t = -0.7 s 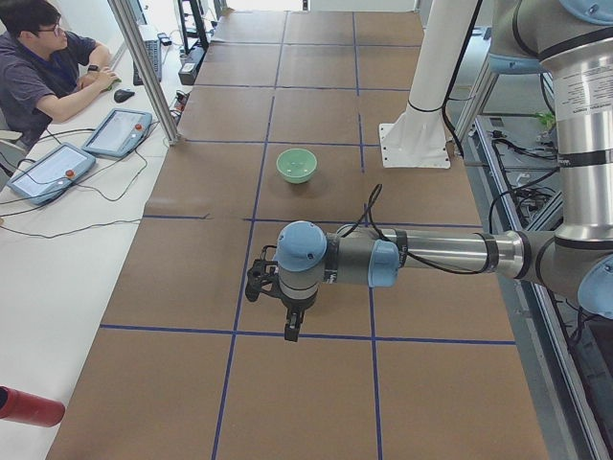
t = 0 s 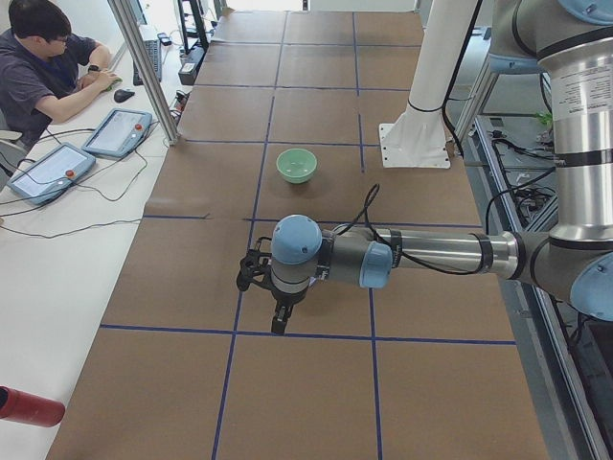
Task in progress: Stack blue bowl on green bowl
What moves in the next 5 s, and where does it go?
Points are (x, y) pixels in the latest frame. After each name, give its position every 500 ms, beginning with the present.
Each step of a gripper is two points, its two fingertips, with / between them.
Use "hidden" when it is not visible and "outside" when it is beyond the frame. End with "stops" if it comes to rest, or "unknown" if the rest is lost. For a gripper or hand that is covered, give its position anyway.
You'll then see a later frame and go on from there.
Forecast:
blue bowl: (294, 275) (294, 275) (294, 275) (294, 275) (291, 269) (287, 245) (288, 199) (288, 157) (291, 162) stops
robot gripper: (278, 333)/(283, 312) (282, 323)/(286, 302) (285, 312)/(289, 292) (289, 302)/(291, 289) (291, 291)/(291, 285) (292, 265)/(291, 259) (297, 213)/(296, 209) (303, 166)/(300, 162) (304, 171)/(301, 168) stops

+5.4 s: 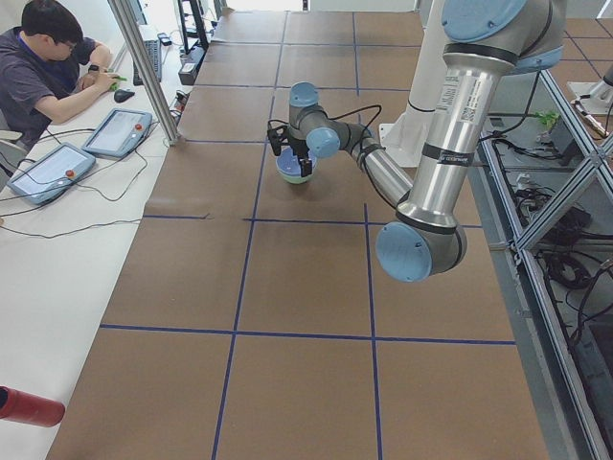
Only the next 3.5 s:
robot gripper: (306, 175)/(300, 164) (298, 243)/(296, 228) (290, 311)/(291, 292) (289, 345)/(293, 324) stops

